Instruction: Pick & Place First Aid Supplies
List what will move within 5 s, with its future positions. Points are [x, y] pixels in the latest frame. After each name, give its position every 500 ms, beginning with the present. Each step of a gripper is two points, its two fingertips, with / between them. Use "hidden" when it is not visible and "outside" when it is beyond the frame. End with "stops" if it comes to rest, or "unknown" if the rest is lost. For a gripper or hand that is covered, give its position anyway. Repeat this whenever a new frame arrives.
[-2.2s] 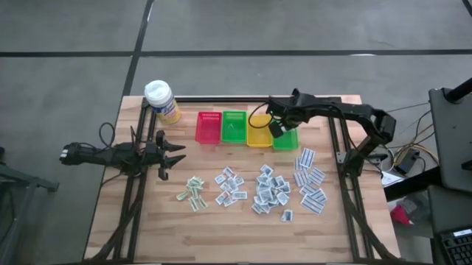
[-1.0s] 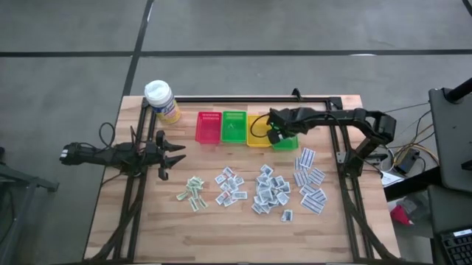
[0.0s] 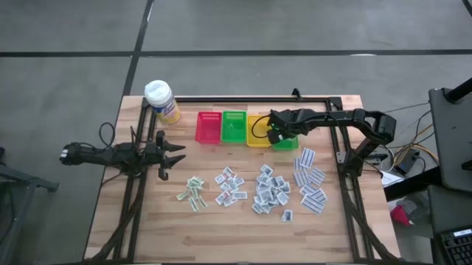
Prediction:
robot's right gripper: [285, 133]/[285, 133] [284, 134]/[284, 134] [283, 134]/[286, 133] [283, 128]/[288, 126] [295, 132]/[300, 130] [308, 149]/[312, 147] [317, 161]/[321, 159] [317, 172]/[323, 170] [309, 180]/[315, 179] [312, 185]/[319, 184] [313, 185]/[320, 184]

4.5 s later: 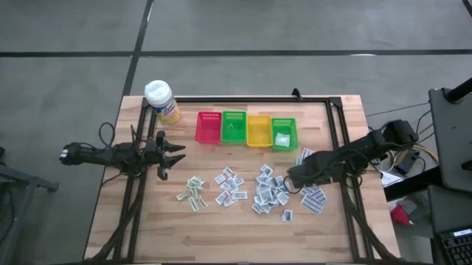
robot's right gripper: [312, 185]/[319, 184] [313, 185]/[320, 184] [314, 184]/[321, 184] [317, 180]/[324, 180] [317, 177]/[324, 178] [317, 173]/[323, 176] [319, 170]/[324, 174] [317, 173]/[323, 176] [308, 178]/[314, 181] stops

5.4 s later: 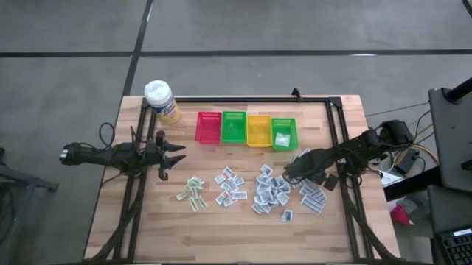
blue-striped white packet: hidden hidden hidden hidden hidden hidden hidden hidden [296, 160] [290, 152] [278, 139]
robot's right gripper: [311, 179]/[315, 181] [312, 180]/[312, 180] [314, 178]/[314, 178] [314, 177]/[314, 177] [314, 180]/[317, 181] [311, 179]/[316, 181] [310, 178]/[313, 180] [312, 178]/[312, 179] [313, 174]/[313, 174] [289, 150]/[289, 150] [271, 138]/[271, 138]

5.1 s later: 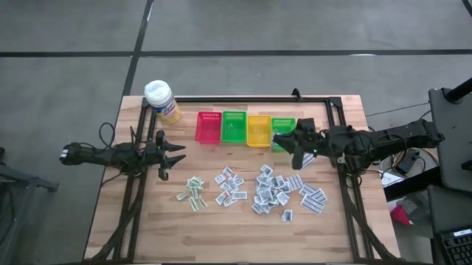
blue-striped white packet: [276, 136] [277, 118] [282, 101] [290, 99] [289, 109] [288, 119] [284, 130] [282, 135] stops
robot's right gripper: [271, 138]/[271, 138] [275, 116]/[275, 116] [284, 99]/[284, 99] [291, 100]/[291, 100] [291, 112]/[291, 112] [294, 119]/[294, 119] [288, 129]/[288, 129] [286, 133]/[286, 133] stops

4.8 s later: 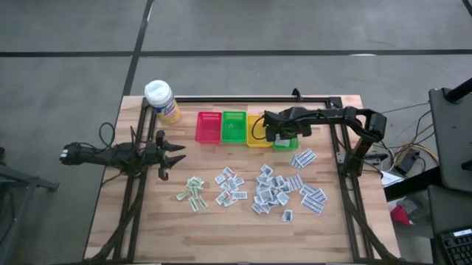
robot's right gripper: [285, 135]/[286, 135] [282, 132]/[287, 131] [297, 138]/[304, 138] [307, 155]/[314, 156] [299, 166]/[306, 165] [297, 168]/[303, 166] [299, 166]/[305, 163] [299, 165]/[304, 162] [299, 165]/[303, 163] stops

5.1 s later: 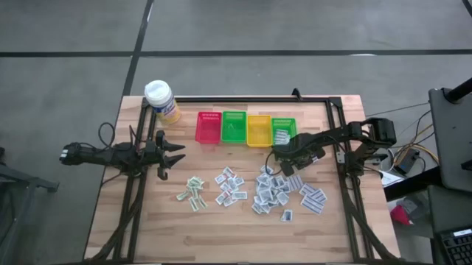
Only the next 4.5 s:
blue-striped white packet: [308, 159] [309, 160] [310, 155] hidden [293, 141] hidden hidden hidden hidden [285, 138]
robot's right gripper: [302, 166]/[302, 166] [305, 165]/[305, 165] [308, 158]/[308, 158] [297, 145]/[297, 145] [292, 133]/[292, 133] [286, 130]/[286, 130] [285, 136]/[285, 136] [286, 138]/[286, 138] [286, 136]/[286, 136] [283, 134]/[283, 132]

